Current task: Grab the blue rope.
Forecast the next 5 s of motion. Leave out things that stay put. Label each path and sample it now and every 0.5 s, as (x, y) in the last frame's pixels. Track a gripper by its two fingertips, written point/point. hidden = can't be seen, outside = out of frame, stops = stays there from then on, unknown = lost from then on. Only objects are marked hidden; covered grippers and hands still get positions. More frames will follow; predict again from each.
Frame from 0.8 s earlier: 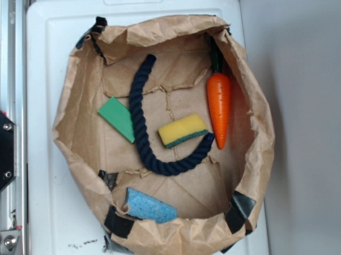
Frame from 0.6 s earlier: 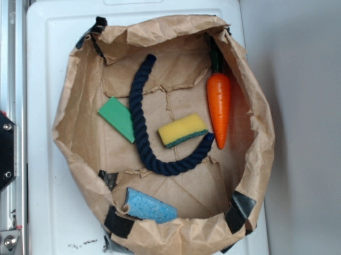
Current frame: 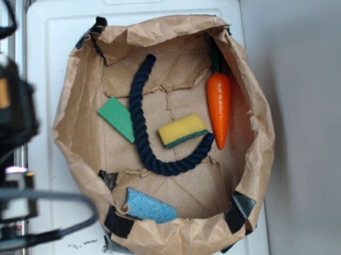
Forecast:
black robot gripper: outside (72, 110)/(106, 158) (97, 105)/(132, 151) (123, 99)/(157, 145) (145, 93)/(180, 135) (163, 88)/(199, 128) (162, 91)/(198, 129) (161, 91)/(197, 129) (144, 83)/(182, 120) (129, 74)/(168, 110) (131, 77)/(172, 108)

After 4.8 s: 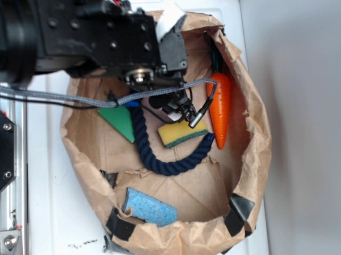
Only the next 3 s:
dark blue rope: (156, 130) (156, 130) (156, 130) (156, 131) (158, 133) (159, 137) (157, 138)
yellow and green sponge: (183, 130) (185, 133) (187, 137) (187, 137) (185, 136) (184, 139) (184, 142)
black robot gripper: (134, 74)/(173, 107) (127, 81)/(169, 110) (119, 89)/(166, 112) (119, 93)/(163, 112) (128, 98)/(161, 110) (138, 104)/(155, 110) (134, 106)/(150, 112)

